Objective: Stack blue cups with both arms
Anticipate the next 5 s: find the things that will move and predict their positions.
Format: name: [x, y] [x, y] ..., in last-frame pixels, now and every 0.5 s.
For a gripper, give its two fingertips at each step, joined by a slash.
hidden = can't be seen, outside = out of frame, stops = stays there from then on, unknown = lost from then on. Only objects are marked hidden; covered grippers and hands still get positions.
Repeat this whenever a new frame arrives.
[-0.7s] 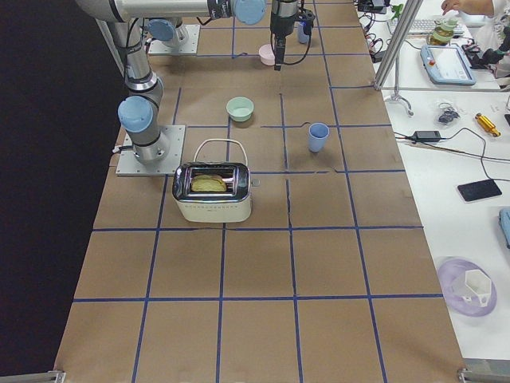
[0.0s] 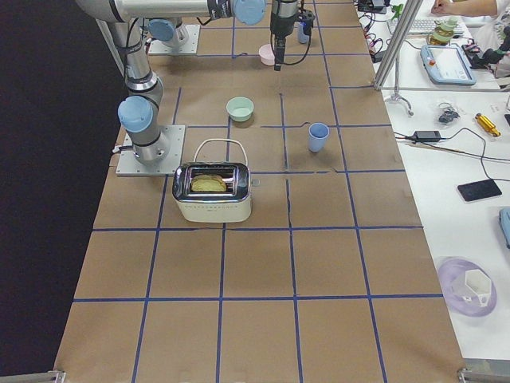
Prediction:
blue cup: [318, 137] [318, 137] [318, 137] [318, 137] [318, 137] [318, 137] [317, 135] [316, 131] [314, 120] [311, 107] [308, 93]
blue cup: [304, 32] hidden hidden hidden hidden hidden [307, 38] [309, 52] [309, 60] [308, 66] [306, 73]
right gripper: [277, 70]/[277, 65] [294, 85]/[294, 79] [311, 100]/[311, 94] [324, 115]/[323, 108] [321, 129]/[321, 121] [319, 142]/[318, 134] [318, 145]/[318, 137] [319, 137]/[319, 129] [317, 124]/[316, 117] [314, 110]/[313, 103] [311, 97]/[310, 89]
left gripper: outside outside outside outside outside outside [310, 38]/[310, 32] [313, 51]/[313, 45] outside outside outside

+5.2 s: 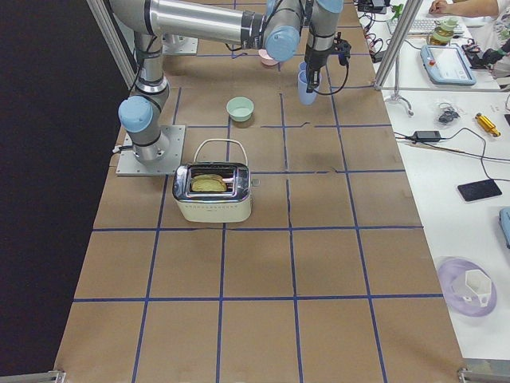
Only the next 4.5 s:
blue cup: [308, 89] [307, 70] [307, 52] [306, 50] [306, 60] [306, 66] stops
right gripper: [310, 92]/[309, 85] [309, 73]/[308, 66] [307, 53]/[307, 48] [306, 52]/[306, 46] [306, 62]/[306, 56] [308, 66]/[308, 60] [312, 63]/[312, 57] [291, 67]/[291, 61] [272, 71]/[272, 66] [267, 73]/[267, 67]

